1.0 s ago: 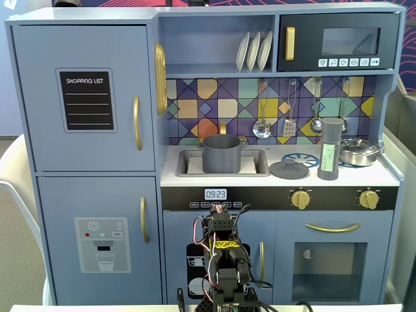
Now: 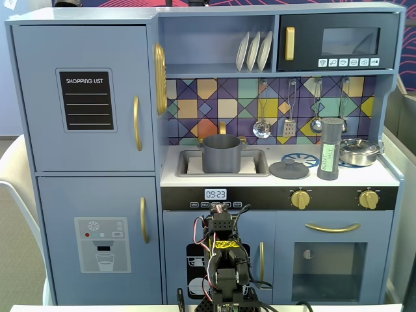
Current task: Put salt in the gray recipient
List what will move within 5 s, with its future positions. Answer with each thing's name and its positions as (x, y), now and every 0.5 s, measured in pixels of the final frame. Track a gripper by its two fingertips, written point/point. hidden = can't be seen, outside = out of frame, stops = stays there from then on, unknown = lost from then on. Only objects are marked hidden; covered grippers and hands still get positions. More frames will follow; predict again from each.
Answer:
gray salt shaker with green label: (330, 149) (330, 149) (330, 149) (330, 149) (327, 146) (313, 135) (231, 109) (205, 97) (209, 107) (206, 105) (206, 104)
black robot gripper: (218, 224)/(222, 224) (272, 212)/(276, 212) (320, 159)/(328, 159) (323, 148)/(344, 148) (322, 142)/(343, 143) (308, 126)/(328, 133) (229, 97)/(234, 117) (215, 88)/(202, 107) (219, 101)/(202, 113) (216, 99)/(199, 112) (214, 96)/(202, 112)

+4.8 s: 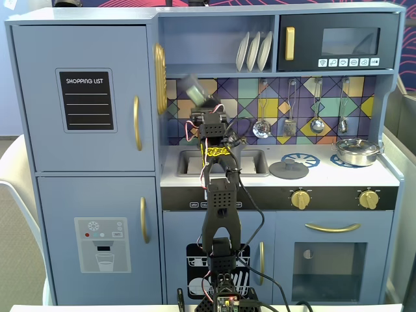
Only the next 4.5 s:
gray salt shaker with green label: (204, 101) (208, 108) (303, 109) (317, 128) (329, 145) (329, 148) stops
black robot gripper: (215, 96)/(198, 109) (213, 97)/(208, 118) (296, 103)/(316, 107) (311, 123)/(331, 124) (322, 140)/(343, 140) (323, 146)/(346, 147) (293, 152)/(316, 154) (235, 181)/(247, 183) (218, 222)/(222, 222) (218, 224)/(222, 224)

